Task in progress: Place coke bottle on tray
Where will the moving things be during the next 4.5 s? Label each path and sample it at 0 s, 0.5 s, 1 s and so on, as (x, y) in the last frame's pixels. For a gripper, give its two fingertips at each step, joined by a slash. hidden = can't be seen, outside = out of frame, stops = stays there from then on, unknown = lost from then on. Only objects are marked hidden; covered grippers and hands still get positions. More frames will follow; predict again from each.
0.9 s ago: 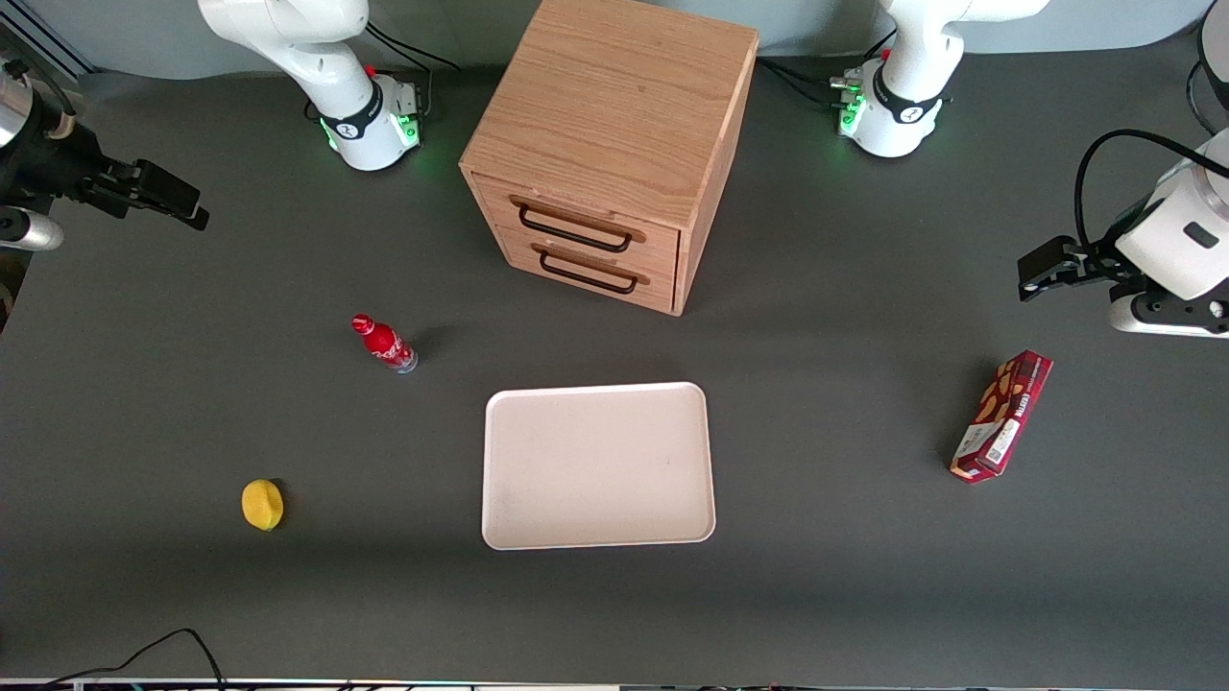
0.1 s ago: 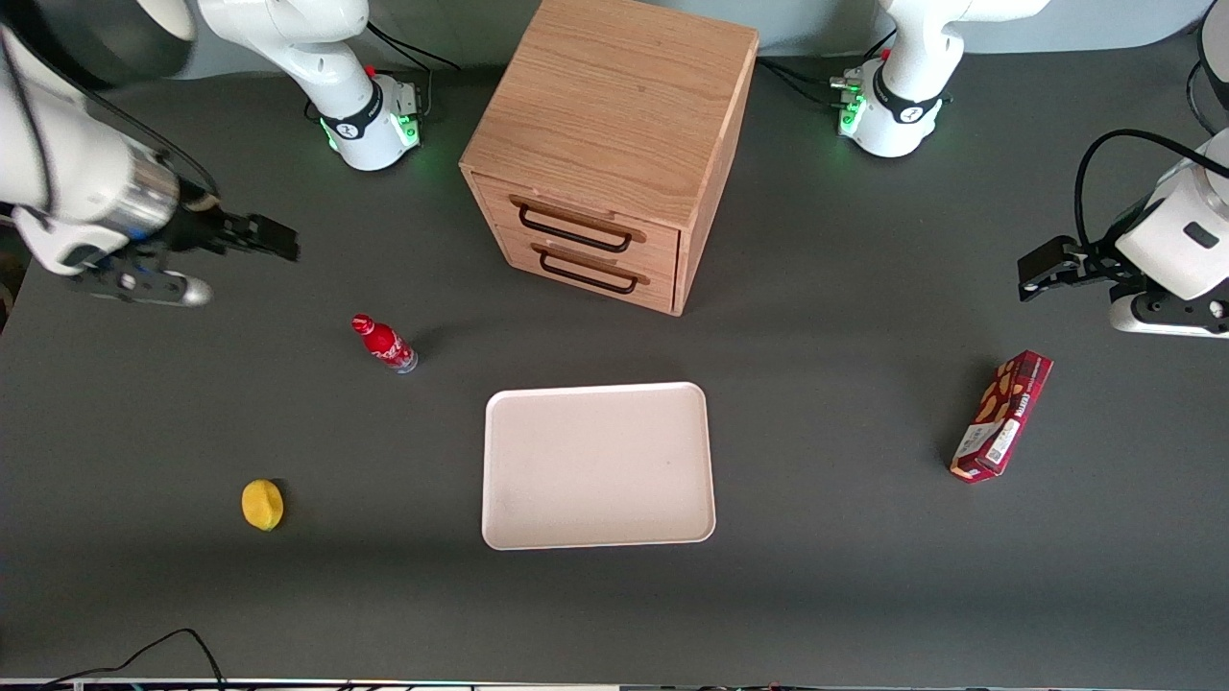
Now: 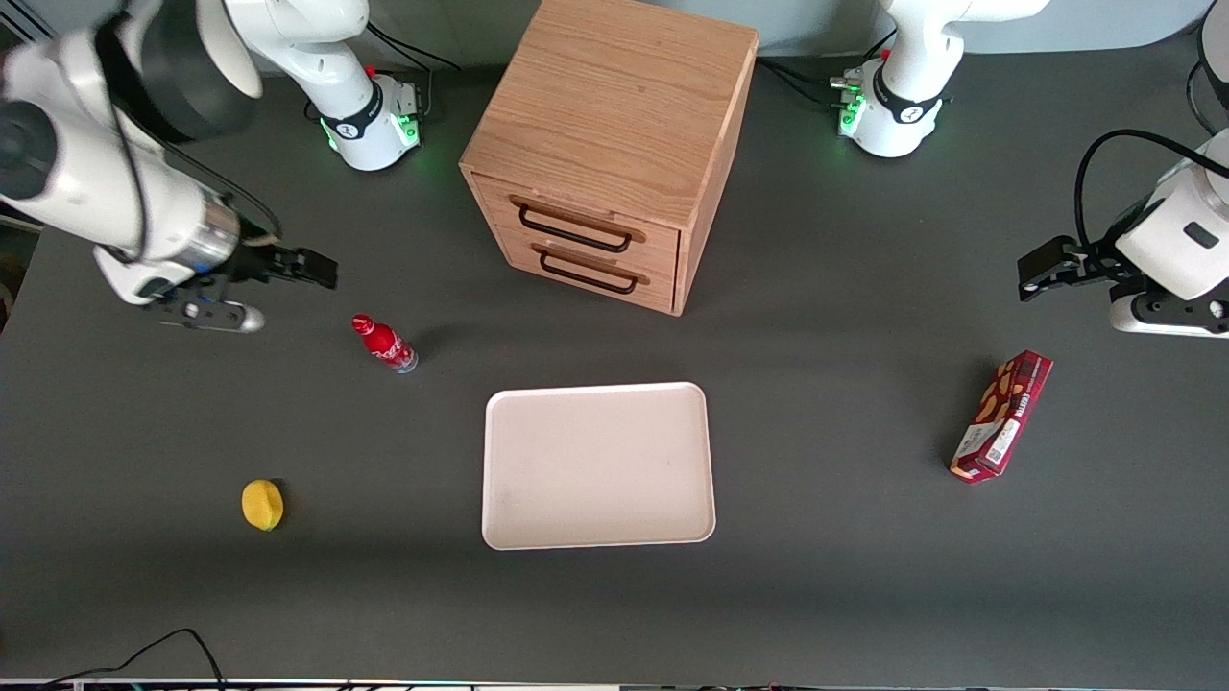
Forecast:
red coke bottle: (386, 345) (386, 345) (386, 345) (342, 323) (335, 323) (424, 396) (489, 484) (502, 511) stops
gripper: (274, 278)/(335, 284) (336, 317)/(388, 323) (359, 326)/(379, 327) (337, 312)/(355, 314) (250, 269)/(274, 272) (398, 375)/(417, 385) (479, 475)/(495, 487) (468, 481)/(500, 507) (350, 385)/(415, 413) (130, 222)/(205, 235)

